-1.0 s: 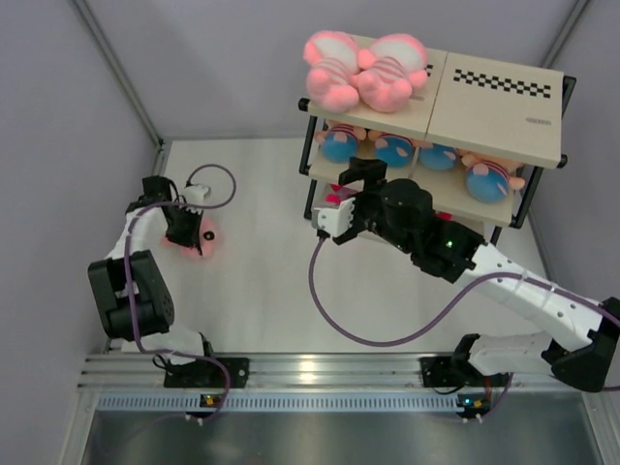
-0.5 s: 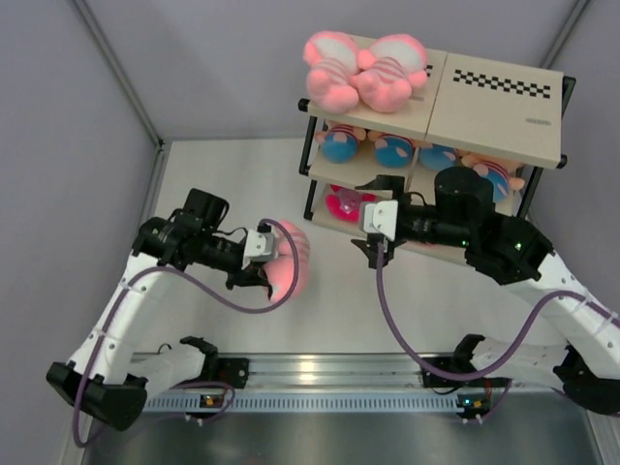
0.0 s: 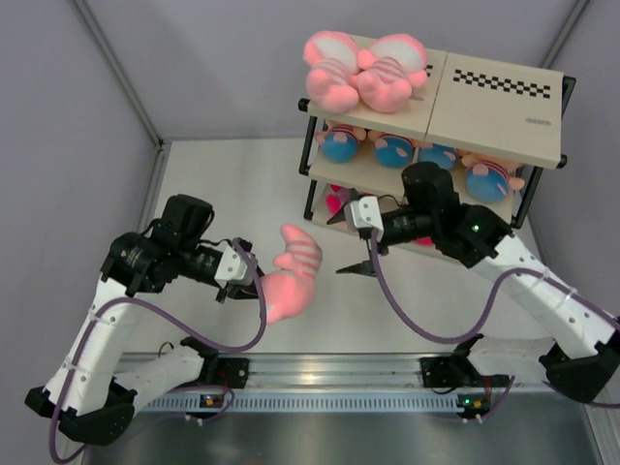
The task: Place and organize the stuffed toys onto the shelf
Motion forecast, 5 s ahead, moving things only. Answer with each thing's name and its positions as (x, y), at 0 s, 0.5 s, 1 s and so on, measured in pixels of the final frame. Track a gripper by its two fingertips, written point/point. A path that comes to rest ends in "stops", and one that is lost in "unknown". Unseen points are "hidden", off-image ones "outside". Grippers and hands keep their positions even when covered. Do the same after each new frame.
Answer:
pink striped plush toy: (291, 276) (292, 276) (296, 268) (298, 231) (306, 168) (430, 48) (504, 68) (498, 80) (475, 80) stops
robot's left gripper: (279, 293)/(278, 297) (280, 293)/(279, 297) (282, 286)/(281, 291) (278, 276)/(276, 290) (209, 217)/(238, 247) (190, 221)/(224, 244) (193, 222)/(226, 246) (194, 224)/(227, 248) (199, 226)/(231, 250) (201, 229)/(232, 253) (206, 245)/(234, 268)
robot's right gripper: (336, 270)/(328, 224) (317, 266)/(304, 223) (319, 273)/(303, 233) (311, 248)/(310, 246) (330, 163)/(331, 162) (454, 49)/(457, 49) (529, 79)/(531, 79) (486, 104)/(503, 99) (434, 120)/(471, 102) (448, 113)/(510, 95) (396, 237)/(427, 191)

